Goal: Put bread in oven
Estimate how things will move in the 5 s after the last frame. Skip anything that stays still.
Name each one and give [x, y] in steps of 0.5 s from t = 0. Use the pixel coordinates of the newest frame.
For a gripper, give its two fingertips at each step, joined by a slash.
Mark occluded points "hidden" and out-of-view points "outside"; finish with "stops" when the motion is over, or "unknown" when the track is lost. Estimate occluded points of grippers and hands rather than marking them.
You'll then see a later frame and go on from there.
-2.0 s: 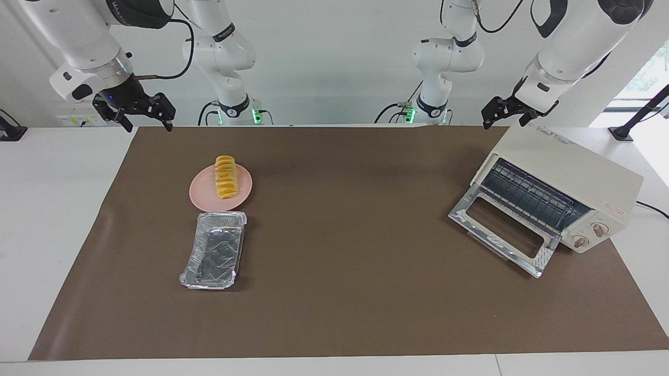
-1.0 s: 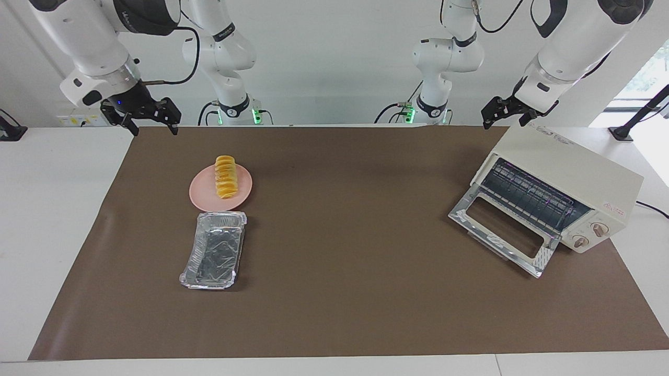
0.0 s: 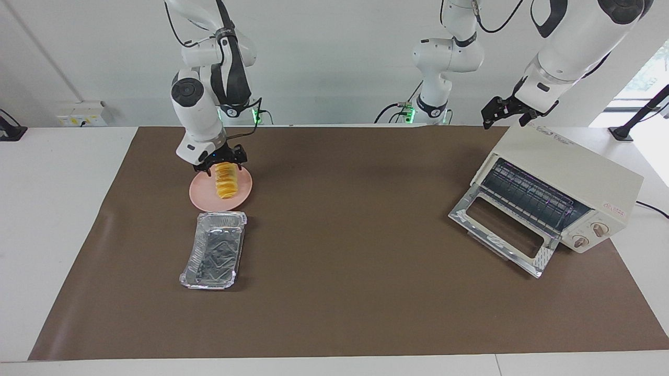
yellow ridged bread loaf: [226, 176] [226, 176] [226, 176] [225, 176] [223, 173] [212, 178] [209, 214] [214, 242] [220, 253] [221, 258] [221, 259]
robot's right gripper: [211, 175]/[239, 169] [213, 184]/[240, 177] [216, 186]/[238, 180] [224, 186]/[229, 184] [221, 181]/[223, 180] [206, 187]/[209, 187] [202, 222]/[205, 221] [206, 253]/[209, 252] [215, 264]/[219, 263] [213, 263]/[220, 263] [193, 252]/[225, 251]

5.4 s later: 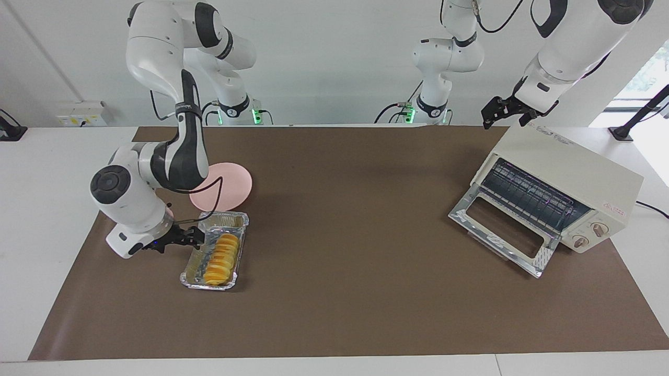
yellow ridged bread loaf: [221, 259] [221, 259] [221, 259] [220, 258] [221, 256] [250, 245] [305, 231] [347, 225] [368, 223] stops
aluminium foil tray: [215, 251] [215, 251] [214, 250] [212, 250] [215, 248] [246, 236] [304, 222] [347, 216] [368, 214] stops
robot's right gripper: [163, 250]/[196, 247] [164, 252]/[196, 249] [170, 250]/[197, 249] [192, 254]/[193, 254] [192, 252]/[193, 252] [214, 236]/[214, 236] [281, 220]/[281, 220] [332, 213]/[333, 213] [346, 214]/[347, 214] [345, 220]/[346, 220] [323, 213]/[345, 214]

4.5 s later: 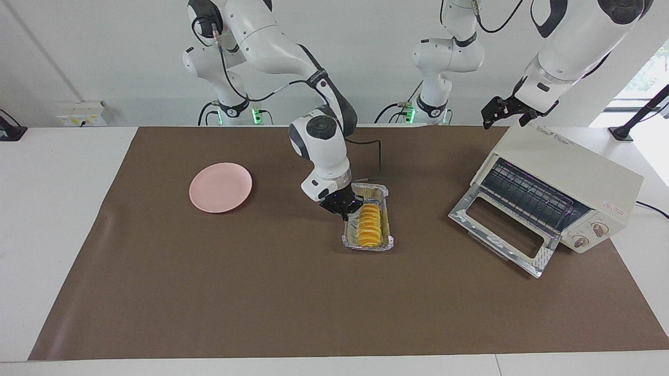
robot's left gripper: [488, 126]/[522, 123] [488, 126]/[522, 123] [488, 126]/[522, 123] [488, 126]/[522, 123] [488, 126]/[522, 123] [482, 124]/[516, 121] [413, 135]/[448, 136] [347, 192]/[379, 190] [324, 208]/[355, 207] [328, 213]/[357, 211] [328, 214]/[356, 213]
robot's right gripper: [345, 220]/[346, 220] [327, 214]/[347, 215] [276, 206]/[306, 210] [202, 207]/[235, 207] [156, 178]/[192, 173] [143, 133]/[180, 129] [133, 137]/[171, 135] [133, 142]/[171, 139] [131, 138]/[169, 134] stops

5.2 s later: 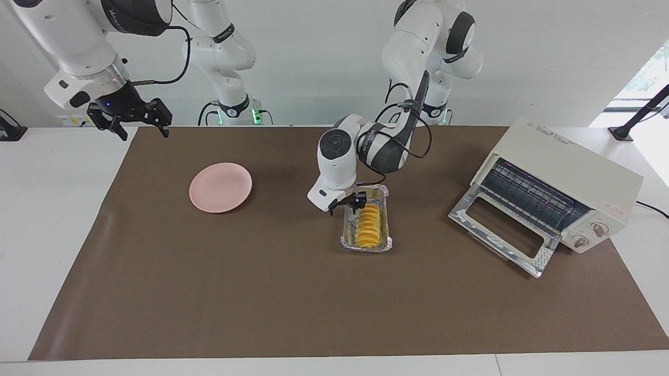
yellow ridged bread loaf: [368, 226] [377, 225] [415, 224] [497, 223] [531, 213] [534, 204] [532, 199] stops
aluminium foil tray: [366, 217] [375, 217] [412, 217] [490, 217] [523, 207] [530, 199] stops
robot's left gripper: [332, 214]/[354, 213] [344, 210]/[344, 210] [390, 208]/[390, 208] [469, 218]/[469, 217] [507, 214]/[507, 213] [512, 207]/[512, 206] [512, 200]/[512, 199] [509, 199]/[509, 199] [506, 214]/[521, 199] [515, 226]/[540, 207] [505, 209]/[534, 197]

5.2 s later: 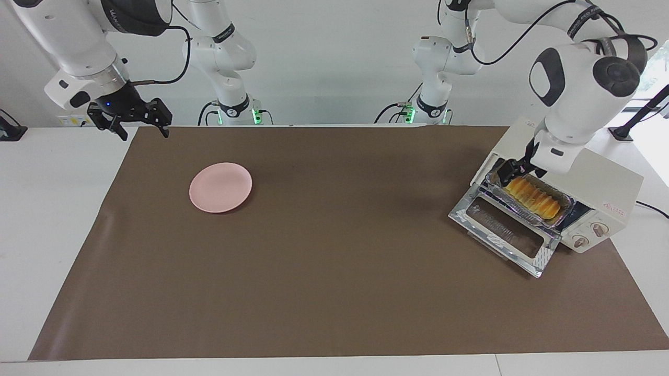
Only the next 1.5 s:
robot's left gripper: [506, 183]/[538, 174] [504, 125]/[539, 125] [500, 128]/[535, 129] [500, 134]/[536, 134]

